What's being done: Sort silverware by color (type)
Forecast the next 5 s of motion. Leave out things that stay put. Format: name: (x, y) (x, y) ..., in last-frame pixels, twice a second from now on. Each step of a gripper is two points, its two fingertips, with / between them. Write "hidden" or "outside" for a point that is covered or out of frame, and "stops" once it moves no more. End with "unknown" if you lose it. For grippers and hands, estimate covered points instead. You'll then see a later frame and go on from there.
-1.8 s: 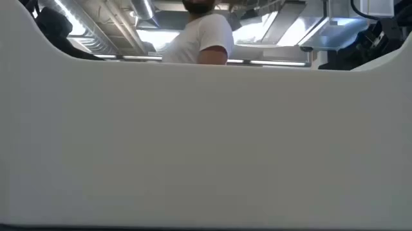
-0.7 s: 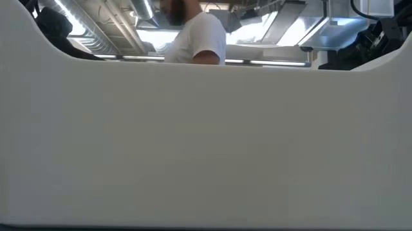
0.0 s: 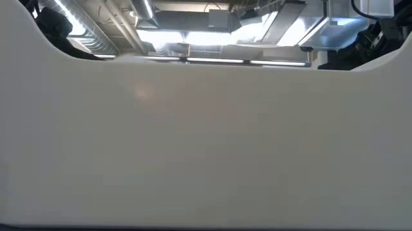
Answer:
left gripper: (113, 68)/(106, 71) (113, 67)/(106, 70) (111, 57)/(105, 60) (111, 54)/(106, 57) (111, 53)/(106, 56) (111, 54)/(106, 57) (111, 54)/(106, 57) (112, 55)/(106, 57) (112, 55)/(107, 57) (113, 53)/(107, 56) (116, 52)/(111, 55)
right gripper: (309, 79)/(315, 82) (319, 87)/(326, 90) (311, 98)/(326, 101) (303, 116)/(320, 119) (295, 127)/(311, 130) (290, 134)/(304, 136) (290, 135)/(298, 137) (286, 126)/(290, 128) (267, 102)/(271, 104) (238, 79)/(241, 81) (235, 92)/(239, 94)

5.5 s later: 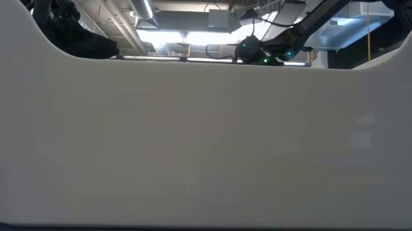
left gripper: (119, 51)/(115, 54) (118, 49)/(118, 55) (121, 41)/(127, 53) (126, 20)/(132, 38) (79, 0)/(89, 13) outside outside outside outside outside (126, 21)/(123, 28)
right gripper: (232, 105)/(236, 107) (226, 95)/(238, 98) (220, 66)/(230, 71) (235, 43)/(235, 53) (268, 18)/(259, 40) (287, 2)/(277, 21) (286, 4)/(276, 23) (287, 8)/(278, 28) (288, 14)/(277, 33) (276, 11)/(263, 30) (261, 6)/(247, 22)

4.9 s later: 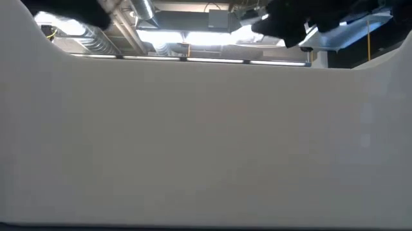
metal spoon: (108, 15) (175, 22) (194, 30) (194, 31) hidden hidden hidden hidden hidden hidden hidden
left gripper: (109, 19)/(106, 27) (175, 25)/(172, 32) (193, 35)/(190, 43) (194, 35)/(191, 42) (174, 49)/(170, 55) (147, 67)/(141, 72) (125, 82)/(117, 87) (134, 83)/(126, 87) (139, 79)/(132, 84) (142, 57)/(139, 69) (148, 44)/(144, 61)
right gripper: (267, 8)/(252, 28) (244, 0)/(235, 7) (216, 0)/(213, 9) (195, 4)/(199, 15) (203, 24)/(207, 32) (217, 50)/(221, 55) (232, 75)/(236, 78) (240, 88)/(246, 91) (240, 72)/(250, 74) outside outside

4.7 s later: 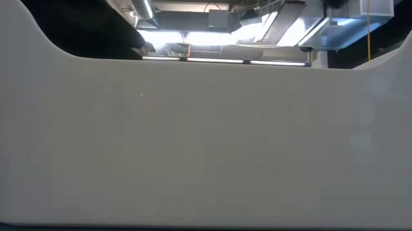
left gripper: (144, 42)/(144, 60) (151, 47)/(144, 62) (153, 49)/(147, 59) (154, 50)/(149, 58) (153, 50)/(148, 57) (150, 49)/(145, 57) (148, 39)/(144, 49) (148, 18)/(146, 31) (147, 19)/(146, 32) (146, 46)/(143, 55) (144, 54)/(140, 62)
right gripper: outside outside outside outside outside outside outside outside (245, 41)/(248, 43) (226, 56)/(231, 59) (235, 73)/(245, 77)

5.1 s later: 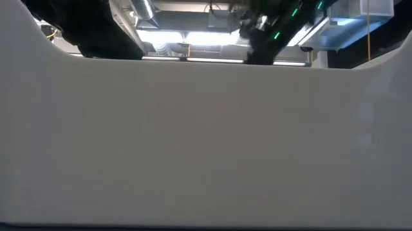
left gripper: (144, 54)/(140, 62) (140, 55)/(136, 62) (140, 55)/(136, 62) (140, 55)/(136, 63) (139, 55)/(136, 63) (139, 58)/(134, 65) (138, 65)/(131, 71) (136, 71)/(129, 77) (136, 73)/(128, 79) (134, 72)/(126, 78) (120, 76)/(112, 81)
right gripper: (240, 76)/(252, 79) outside outside outside outside outside outside (233, 65)/(237, 68) (252, 105)/(257, 108) (251, 94)/(261, 97) (274, 81)/(287, 84)

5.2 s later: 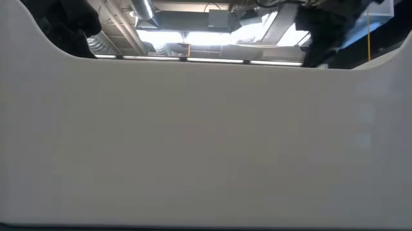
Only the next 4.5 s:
left gripper: (106, 80)/(98, 85) (117, 76)/(109, 82) (122, 74)/(114, 80) (123, 74)/(115, 80) (123, 74)/(115, 80) (123, 74)/(115, 80) (123, 73)/(115, 79) (124, 73)/(116, 79) (124, 73)/(115, 79) (128, 73)/(120, 79)
right gripper: (297, 74)/(310, 77) (368, 110)/(384, 113) (367, 137)/(380, 140) (359, 144)/(365, 147) (349, 133)/(354, 135) (333, 105)/(338, 107) (251, 54)/(255, 57) (230, 77)/(234, 80) (227, 102)/(237, 106) (227, 103)/(243, 107)

